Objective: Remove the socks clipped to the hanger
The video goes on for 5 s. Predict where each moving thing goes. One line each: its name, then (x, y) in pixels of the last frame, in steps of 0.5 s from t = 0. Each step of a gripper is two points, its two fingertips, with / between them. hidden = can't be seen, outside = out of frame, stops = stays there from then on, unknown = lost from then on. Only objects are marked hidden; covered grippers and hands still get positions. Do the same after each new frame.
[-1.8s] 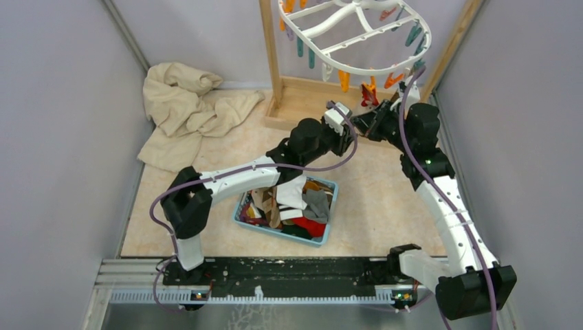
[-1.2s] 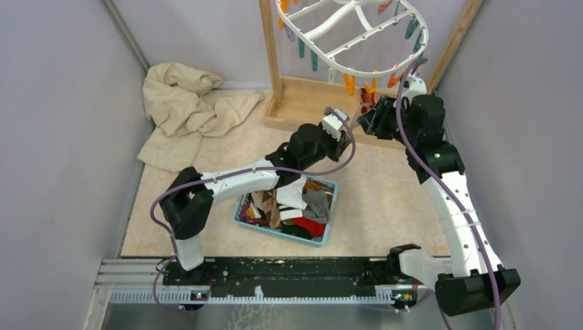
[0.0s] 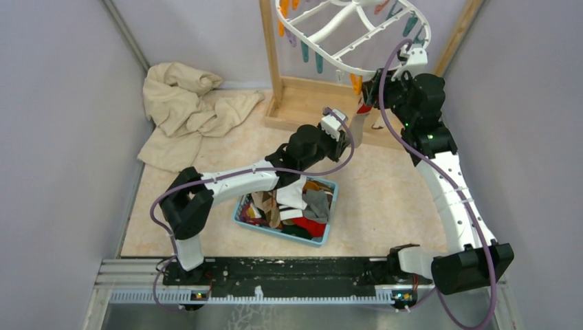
red and beige sock: (360, 121) (373, 112) (370, 114) (367, 115) (365, 115) (359, 122) (344, 140) (309, 162) (308, 196) (315, 190) (317, 189)
brown and cream striped sock: (394, 99) (399, 97) (396, 96) (394, 95) (394, 95) (393, 94) (391, 93) hidden hidden (402, 89) (398, 89)
robot's left gripper: (348, 138)/(351, 140) (348, 138)/(351, 141) (345, 133)/(359, 144) (358, 126)/(378, 141) (370, 118)/(370, 118) (365, 125)/(365, 125) (347, 128)/(347, 128) (306, 155)/(306, 155) (286, 195)/(298, 199) (277, 180)/(301, 186) (267, 170)/(293, 177)
robot's right gripper: (361, 83)/(376, 82) (365, 77)/(378, 76) (366, 79)/(375, 78) (364, 79)/(373, 78) (365, 79)/(373, 78) (367, 79)/(372, 78) (364, 83)/(381, 82) (364, 100)/(388, 101) (363, 110)/(388, 112) (384, 104)/(408, 111) (409, 91)/(433, 104)

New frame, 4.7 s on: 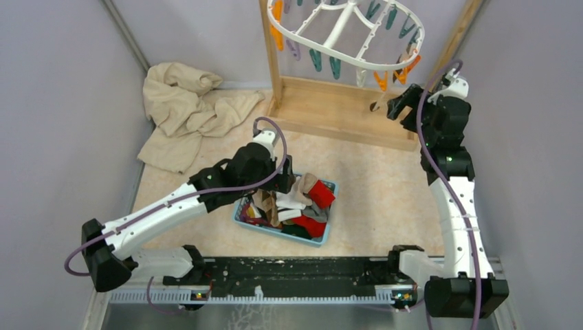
brown and cream striped sock: (391, 88) (404, 90) (391, 88) (385, 87) (380, 86) (383, 91) (388, 101) (397, 97) (407, 88) (391, 106) (394, 109)
white clip hanger: (345, 22) (349, 22) (343, 22) (339, 21) (335, 21) (333, 20) (340, 21) (347, 21) (354, 20) (346, 24) (350, 26)
robot's right gripper: (391, 101)/(415, 110) (433, 58)/(456, 73) (420, 44)/(434, 55) (416, 31)/(429, 41) (402, 41)/(410, 46) (391, 55)/(402, 58) (391, 59)/(403, 61) (346, 70)/(357, 69) (314, 59)/(329, 55) (357, 39)/(382, 39) (392, 73)/(421, 79)

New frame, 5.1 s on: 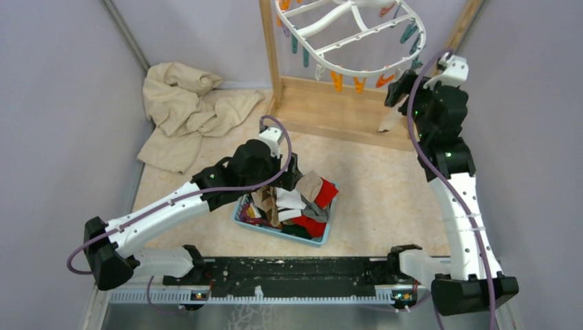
brown and cream striped sock: (395, 109) (394, 110) (394, 98) (394, 92) (374, 104) (358, 113) (354, 118) (353, 122) (346, 125) (339, 128) (337, 128)
robot's left gripper: (276, 165)/(300, 174) (276, 164)/(300, 174) (276, 164)/(300, 174) (277, 163)/(301, 173) (306, 155)/(327, 168) (326, 143)/(345, 159) (338, 139)/(356, 155) (348, 145)/(351, 148) (343, 151)/(343, 151) (338, 156)/(338, 156) (332, 157)/(333, 157)
robot's right gripper: (392, 83)/(420, 90) (397, 100)/(419, 112) (382, 96)/(402, 106) (390, 98)/(391, 99) (372, 106)/(372, 106) (349, 124)/(349, 124) (342, 132)/(342, 132) (340, 132)/(340, 132) (342, 131)/(353, 132) (351, 113)/(365, 110) (344, 92)/(357, 88)

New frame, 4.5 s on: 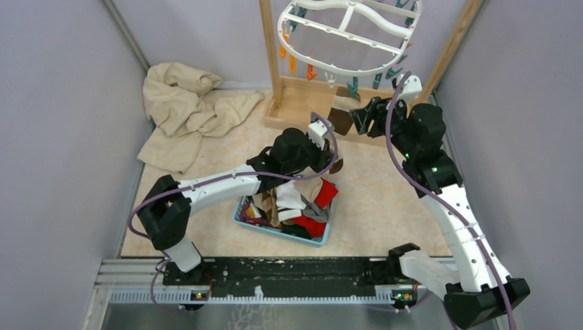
robot's left gripper: (337, 156)/(337, 156) (332, 157)/(333, 157) (330, 157)/(331, 157) (330, 157)/(330, 158) (329, 157)/(330, 157) (329, 157)/(330, 157) (328, 156)/(329, 156) (328, 155)/(329, 155) (328, 155)/(328, 155) stops
robot's right gripper: (351, 110)/(364, 108) (343, 90)/(356, 86) (341, 79)/(354, 75) (339, 80)/(357, 74) (343, 91)/(367, 83) (343, 92)/(365, 85) (339, 82)/(361, 75) (340, 76)/(356, 71) (341, 76)/(355, 71) (348, 73)/(353, 72) (350, 73)/(354, 71)

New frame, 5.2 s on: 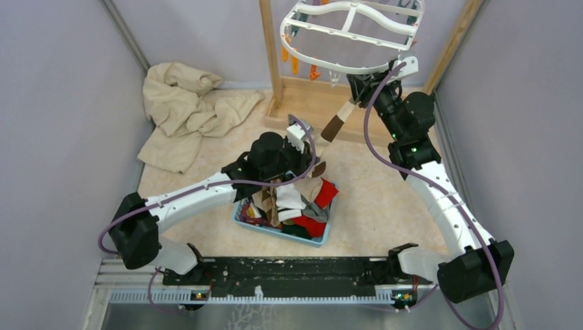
robot's right gripper: (348, 73)/(356, 71) (353, 74)/(355, 73) (353, 75)/(356, 75) (350, 69)/(366, 66) (345, 76)/(363, 74) (349, 105)/(364, 103) (352, 79)/(363, 78) (340, 85)/(356, 83) (332, 84)/(349, 81) (331, 81)/(347, 78) (341, 76)/(344, 76)

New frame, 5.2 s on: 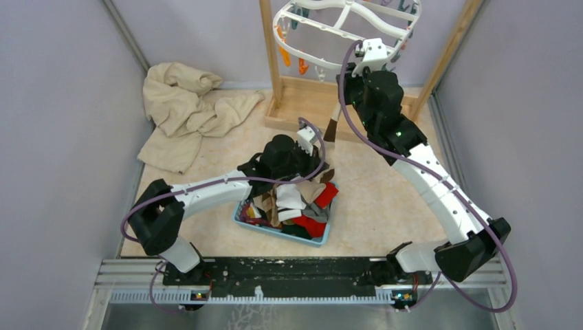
brown and cream striped sock: (330, 135) (318, 150) (304, 167) (292, 188) (285, 201) (280, 200) stops
robot's left gripper: (328, 165)/(328, 165) (327, 166)/(328, 166) (316, 161)/(317, 161) (294, 191)/(297, 193) (280, 201)/(298, 210) (260, 177)/(281, 186) (251, 183)/(274, 189) (256, 171)/(280, 179) (252, 138)/(276, 145) (225, 144)/(247, 144) (228, 153)/(250, 153)
robot's right gripper: (340, 75)/(343, 74) (332, 71)/(353, 69) (334, 96)/(358, 93) (322, 135)/(339, 130) (300, 175)/(314, 167) (290, 191)/(302, 184) (293, 201)/(306, 195) (295, 170)/(320, 157) (348, 131)/(378, 129) (377, 155)/(405, 158) (385, 163)/(413, 169)

